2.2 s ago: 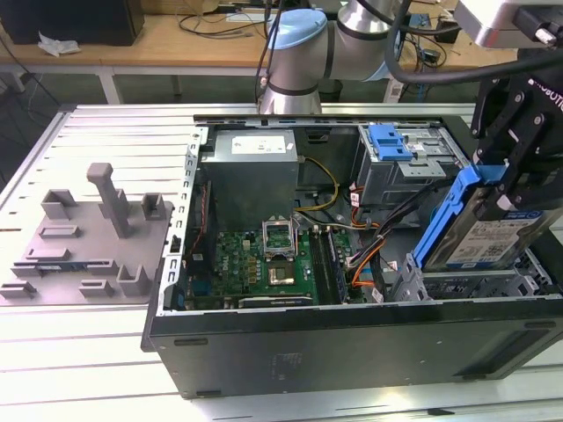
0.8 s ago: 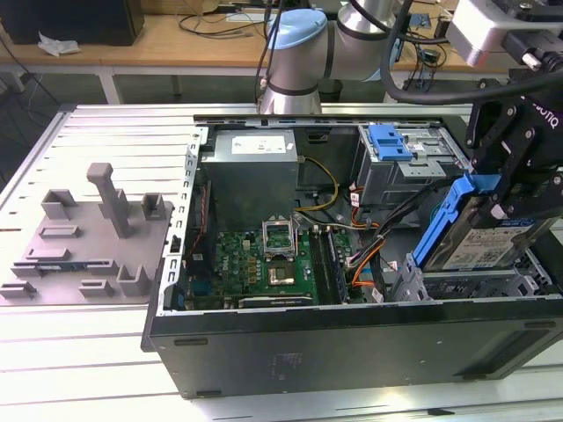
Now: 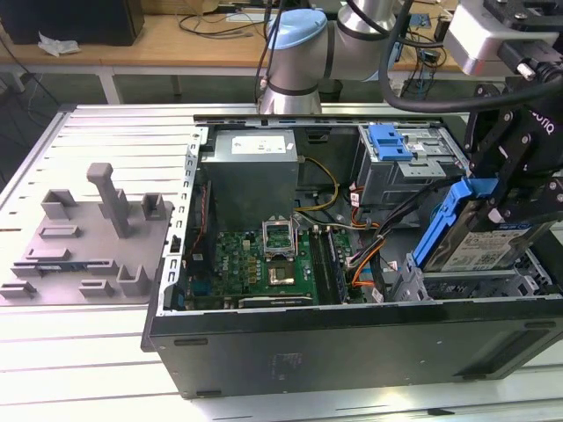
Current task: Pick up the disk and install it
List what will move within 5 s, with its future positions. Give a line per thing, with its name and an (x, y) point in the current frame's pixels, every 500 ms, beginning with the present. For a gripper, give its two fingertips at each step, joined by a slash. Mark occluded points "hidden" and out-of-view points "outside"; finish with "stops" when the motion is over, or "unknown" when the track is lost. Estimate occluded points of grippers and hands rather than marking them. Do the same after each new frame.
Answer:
hard disk in blue caddy: (483, 229) (482, 230) (482, 231) (481, 232) (479, 235) (471, 248) (463, 261) (455, 273) (449, 283) stops

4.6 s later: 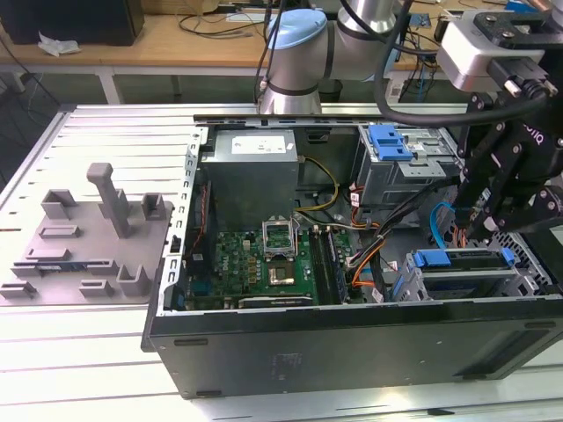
gripper: (462, 206)/(477, 234) (459, 200)/(473, 227) (456, 193)/(470, 219) (457, 187)/(470, 212) (455, 178)/(469, 202) (455, 171)/(468, 193) (459, 168)/(472, 189) (465, 165)/(479, 185) (473, 161)/(487, 181) (484, 160)/(499, 179) (487, 161)/(501, 179)

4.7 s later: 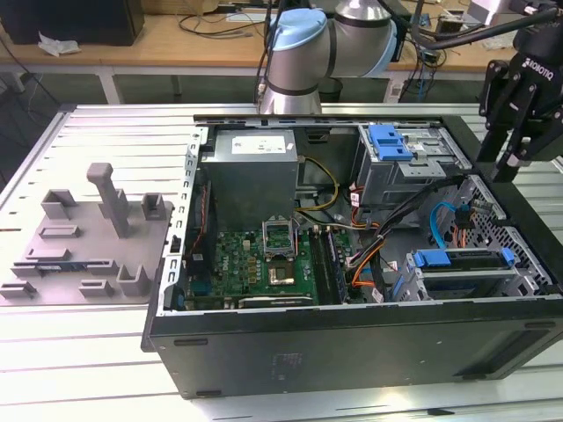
gripper: (486, 161)/(501, 179) (487, 162)/(500, 180) (488, 162)/(499, 181) (492, 164)/(501, 182) (493, 169)/(504, 186) (492, 167)/(503, 183) (490, 166)/(501, 179) (492, 166)/(504, 178) (490, 169)/(502, 181) (489, 174)/(501, 186) (488, 178)/(501, 190)

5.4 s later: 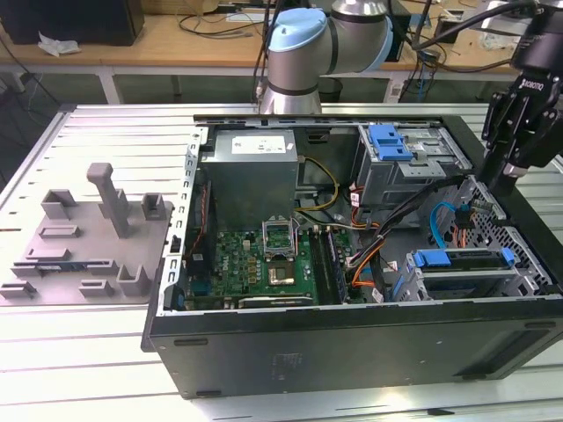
gripper: (487, 182)/(499, 193) (486, 185)/(495, 193) (486, 188)/(492, 194) (486, 190)/(493, 196) (485, 193)/(492, 199) (483, 193)/(490, 198) (485, 193)/(491, 198) (486, 195)/(492, 200) (483, 197)/(489, 202) stops

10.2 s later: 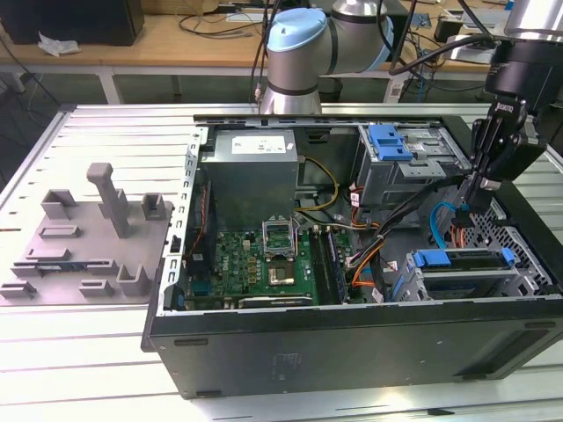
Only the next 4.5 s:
gripper: (477, 203)/(478, 205) (475, 204)/(477, 206) (477, 206)/(479, 208) (479, 210)/(481, 212) (481, 215)/(483, 217) (482, 218)/(484, 220) stops

